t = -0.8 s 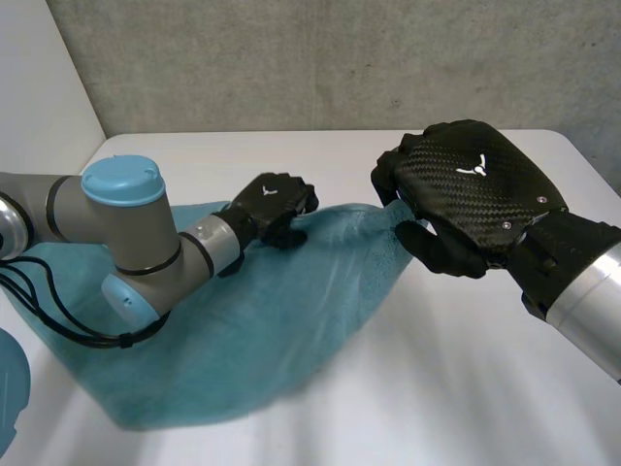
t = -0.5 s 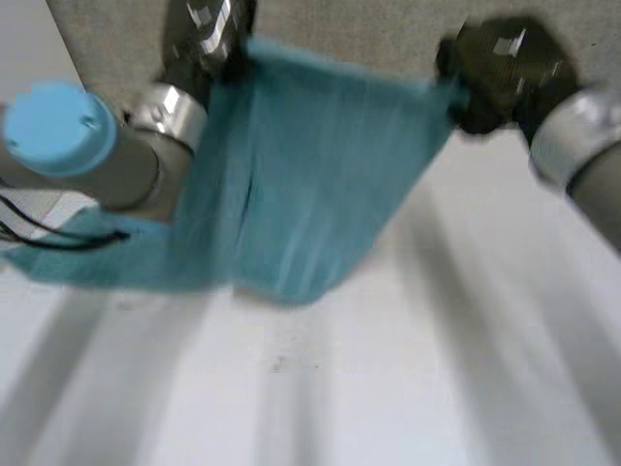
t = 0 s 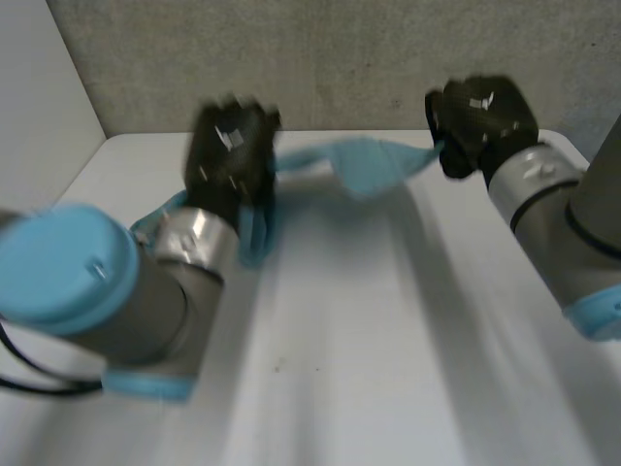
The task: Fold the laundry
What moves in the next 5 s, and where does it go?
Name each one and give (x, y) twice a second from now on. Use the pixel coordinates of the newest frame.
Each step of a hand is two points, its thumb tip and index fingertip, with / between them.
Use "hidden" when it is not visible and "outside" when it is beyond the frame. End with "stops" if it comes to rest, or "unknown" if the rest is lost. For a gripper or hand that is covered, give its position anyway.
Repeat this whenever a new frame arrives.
teal towel: (281, 192) (315, 225) (325, 235) (335, 245) (316, 246) (299, 250) (285, 183) (287, 127) (304, 220) (310, 233) (321, 256)
left robot hand: (265, 201)/(276, 122) (257, 246)/(262, 150) (246, 230)/(256, 155) (234, 214)/(250, 159) (152, 218)/(165, 180) (88, 226)/(100, 199) (89, 182)/(100, 146) (82, 164)/(85, 130) (95, 277)/(96, 246) (80, 276)/(81, 249) (86, 253)/(94, 219)
right robot hand: (444, 157)/(436, 142) (493, 201)/(486, 183) (491, 222)/(483, 202) (489, 243)/(480, 222) (512, 252)/(497, 230) (525, 254)/(506, 231) (519, 172)/(504, 144) (538, 152)/(528, 122) (550, 259)/(540, 236) (570, 257)/(560, 234) (572, 242)/(559, 218)

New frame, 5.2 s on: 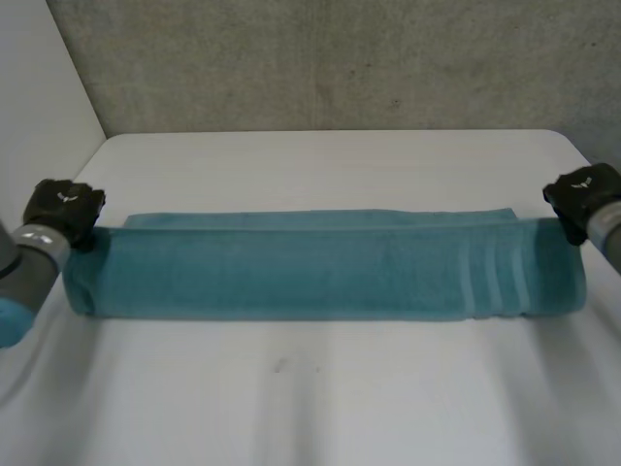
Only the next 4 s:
teal towel: (325, 265) (323, 260) (322, 255) (320, 249) (395, 263) (397, 269) (351, 269) (328, 270) (305, 271)
left robot hand: (88, 244)/(99, 208) (101, 252)/(108, 199) (114, 260)/(118, 191) (126, 268)/(127, 183) (127, 271)/(129, 186) (154, 267)/(161, 179) (198, 256)/(213, 166) (195, 244)/(206, 152) (192, 231)/(199, 139)
right robot hand: (572, 237)/(558, 212) (565, 254)/(551, 227) (558, 272)/(544, 242) (551, 289)/(538, 257) outside outside (405, 236)/(382, 153) (353, 250)/(327, 172) (302, 264)/(271, 191)

